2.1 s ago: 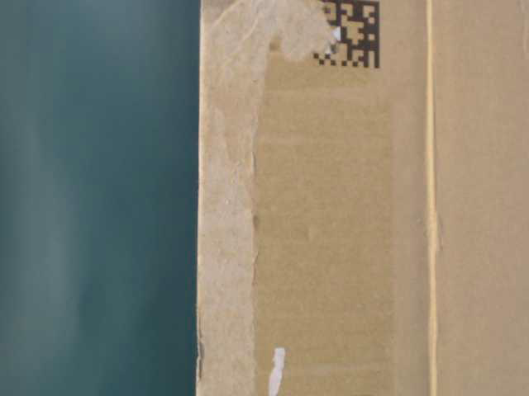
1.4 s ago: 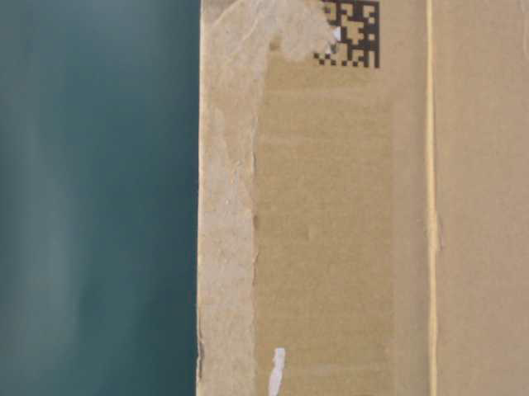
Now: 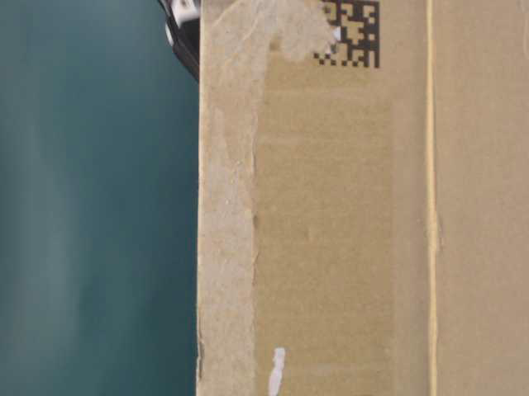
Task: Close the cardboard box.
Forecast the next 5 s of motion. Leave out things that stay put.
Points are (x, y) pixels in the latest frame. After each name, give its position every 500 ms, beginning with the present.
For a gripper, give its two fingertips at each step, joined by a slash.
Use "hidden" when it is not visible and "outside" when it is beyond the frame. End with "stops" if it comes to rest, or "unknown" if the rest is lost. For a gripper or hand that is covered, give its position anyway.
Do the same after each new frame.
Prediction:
brown cardboard box: (364, 198) (364, 198) (364, 198) (364, 198) (364, 198) (364, 198) (364, 198) (364, 198) (364, 198) (399, 199) (409, 203)
left gripper: outside outside (285, 219)/(289, 221) (304, 201)/(308, 203) (324, 185)/(328, 187) (328, 183)/(332, 185) (329, 184)/(334, 186) (330, 184)/(335, 187) (330, 185)/(336, 187) (330, 185)/(336, 187) (298, 182)/(305, 185)
right gripper: (252, 116)/(258, 112) (335, 136)/(340, 133) (338, 136)/(343, 133) (339, 136)/(345, 133) (339, 136)/(345, 133) (291, 131)/(297, 128) outside outside outside (305, 64)/(315, 60) (369, 77)/(379, 73)

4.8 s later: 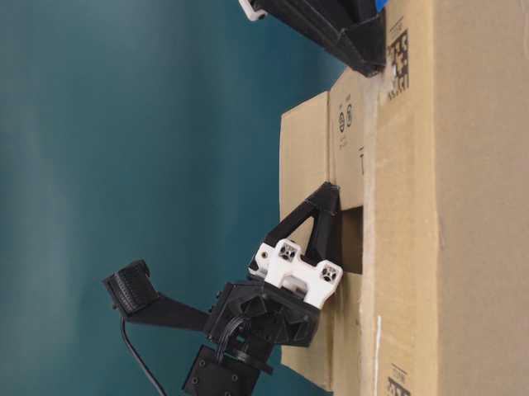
brown cardboard box: (413, 201) (402, 205) (397, 206) (397, 206) (392, 207) (387, 207) (417, 202) (430, 200) stops
left gripper: (330, 185)/(336, 187) (245, 178)/(252, 180) (215, 200)/(222, 203) (237, 237)/(241, 241) (251, 240)/(255, 244) (245, 237)/(249, 242) (312, 267)/(317, 272) (345, 283)/(350, 287) (350, 288)/(357, 293) (349, 319)/(356, 324) (342, 370)/(350, 373)
right gripper: (369, 75)/(379, 71) (367, 80)/(377, 76) (364, 83)/(374, 79) (361, 85)/(372, 81) (359, 87)/(370, 83) (357, 89)/(368, 84) (354, 91)/(365, 86) (347, 96)/(357, 92) (348, 101)/(359, 97) (350, 104)/(361, 100) (350, 106)/(361, 101)

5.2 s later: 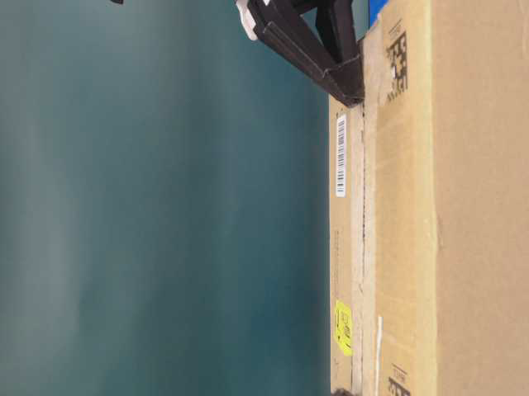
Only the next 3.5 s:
left gripper: (340, 391)/(348, 394) (350, 393)/(357, 394) (350, 389)/(360, 391) (350, 387)/(360, 390) stops

